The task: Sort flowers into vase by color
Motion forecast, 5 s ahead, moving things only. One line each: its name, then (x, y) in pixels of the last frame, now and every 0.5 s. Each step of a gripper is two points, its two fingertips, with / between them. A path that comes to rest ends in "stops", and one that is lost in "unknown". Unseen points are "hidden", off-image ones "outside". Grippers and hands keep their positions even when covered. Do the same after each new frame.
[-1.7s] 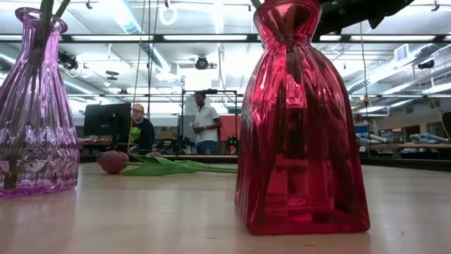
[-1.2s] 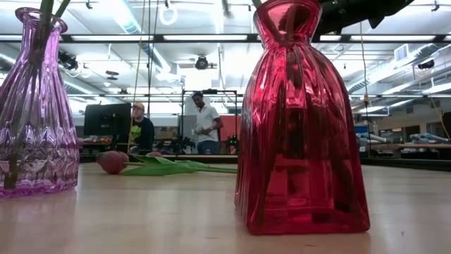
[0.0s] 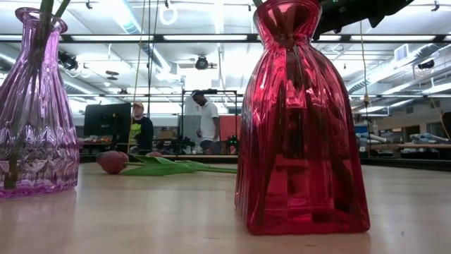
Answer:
robot's left gripper: outside outside outside outside outside outside outside outside (117, 42)/(116, 41) (111, 65)/(110, 63) (109, 77)/(108, 76)
robot's right gripper: (260, 33)/(261, 43) (260, 33)/(261, 44) (260, 34)/(262, 44) (260, 34)/(262, 44) (260, 32)/(261, 43) (248, 22)/(247, 34) (230, 77)/(231, 85) (247, 101)/(248, 106) (273, 84)/(273, 89) (274, 84)/(273, 90) (306, 95)/(300, 104)

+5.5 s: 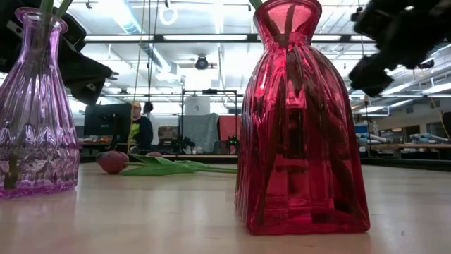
blue glass vase: hidden hidden hidden hidden hidden hidden hidden hidden (412, 143) (392, 143) (372, 144)
leafy flower with dark green stem: hidden hidden hidden hidden hidden hidden hidden hidden (392, 46) (376, 49) (361, 52)
robot's left gripper: (110, 73)/(109, 71) (110, 73)/(109, 72) (115, 64)/(114, 62) (121, 53)/(120, 51) (121, 53)/(120, 51) stops
robot's right gripper: (364, 69)/(348, 87) (440, 63)/(406, 89) outside outside outside outside outside outside (447, 174)/outside (390, 166)/(399, 173) (374, 142)/(377, 158)

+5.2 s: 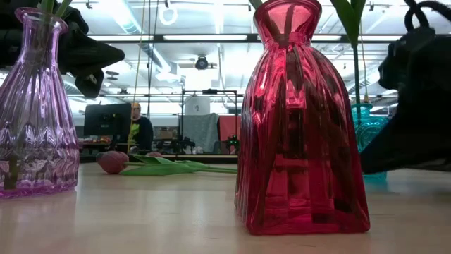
pink tulip with broad green leaves: (169, 167) (169, 167) (169, 167) (169, 167) (169, 167) (169, 167) (168, 167) (154, 168) stops
pink tulip with slender green stem: (197, 163) (197, 163) (197, 163) (197, 163) (197, 163) (197, 163) (197, 163) (197, 163) (206, 132) (196, 90) (180, 42)
blue glass vase: (364, 144) (349, 145) hidden hidden hidden hidden hidden hidden hidden hidden hidden
leafy flower with dark green stem: (355, 54) (353, 59) (339, 71) (307, 78) stops
robot's left gripper: (124, 55)/(123, 54) (124, 55)/(123, 54) (123, 56)/(123, 54) (123, 59)/(122, 57) (124, 66)/(123, 65) (125, 66)/(124, 65) (125, 66)/(124, 65) (125, 66)/(124, 65) (127, 66)/(126, 65) (137, 68)/(136, 63) (153, 67)/(152, 51)
robot's right gripper: (360, 160)/(363, 169) (348, 173)/(353, 172) (326, 180)/(331, 177) (297, 172)/(302, 169) (295, 171)/(298, 170) (299, 152)/(299, 153) (316, 174)/(313, 169) (324, 180)/(323, 178) (304, 154)/(304, 154) (272, 89)/(273, 89) (263, 71)/(263, 71)

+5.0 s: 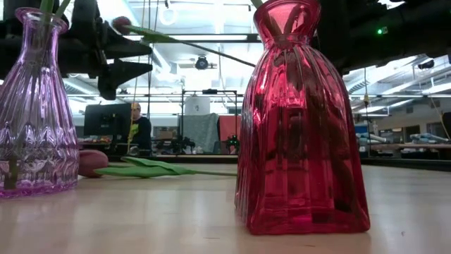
pink tulip with slender green stem: (180, 42) (180, 42) (180, 43) (177, 54) (176, 64) (214, 64) (230, 49) (244, 40) (255, 50) (262, 52) (272, 53)
robot's left gripper: (153, 67)/(152, 51) (166, 54)/(166, 38) (172, 49)/(169, 32) (171, 47)/(170, 34) (172, 45)/(171, 44) (213, 45)/(213, 44) (222, 18)/(223, 17) (240, 15)/(240, 14) (255, 33)/(255, 32) (259, 29)/(259, 29) (265, 38)/(265, 38)
robot's right gripper: (263, 71)/(263, 71) (262, 70)/(262, 70) (264, 70)/(264, 70) (262, 70)/(263, 71) (260, 78)/(263, 83) (282, 126)/(283, 128) (300, 69)/(300, 76) (311, 54)/(310, 62) (324, 55)/(325, 62) (327, 65)/(328, 72) (325, 63)/(326, 70)

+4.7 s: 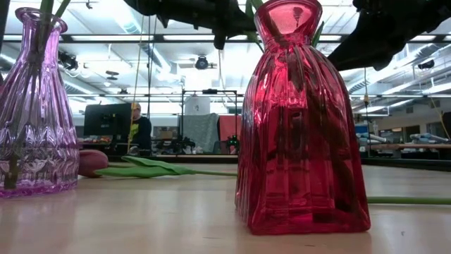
pink tulip with slender green stem: (264, 51) (278, 55) hidden hidden hidden hidden hidden (276, 77) stops
robot's left gripper: (259, 27)/(260, 27) (268, 48)/(269, 47) (294, 59)/(294, 59) (284, 62)/(286, 54) (270, 63)/(270, 55) (272, 57)/(272, 55) (270, 58)/(270, 58) (266, 58)/(267, 54) (252, 66)/(251, 59) (231, 33)/(229, 24) outside
robot's right gripper: (325, 64)/(327, 71) (325, 62)/(326, 69) (323, 58)/(324, 67) (326, 60)/(326, 68) (324, 56)/(324, 65) (322, 56)/(323, 65) (325, 64)/(324, 72) (319, 65)/(319, 73) (319, 57)/(318, 66) (329, 38)/(326, 51) (330, 62)/(325, 75)

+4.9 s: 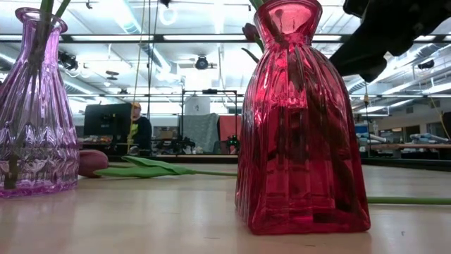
pink tulip with broad green leaves: (152, 169) (152, 169) (152, 169) (152, 169) (162, 166) (169, 164) (165, 167) (163, 167) (175, 157) (176, 68) (181, 51)
robot's left gripper: outside (159, 23)/(153, 5) (148, 63)/(145, 47) (147, 65)/(142, 49) (148, 61)/(142, 44) (149, 61)/(143, 45) (148, 74)/(142, 59) (150, 69)/(143, 52) (153, 65)/(146, 47) (155, 70)/(149, 51) (179, 50)/(177, 33)
robot's right gripper: (330, 63)/(326, 75) (325, 97)/(320, 108) (293, 149)/(292, 149) (287, 181)/(287, 177) (288, 181)/(288, 181) (280, 154)/(280, 154) (286, 161)/(285, 162) (314, 185)/(312, 184) (293, 161)/(293, 161) (265, 77)/(265, 77) (262, 52)/(262, 52)

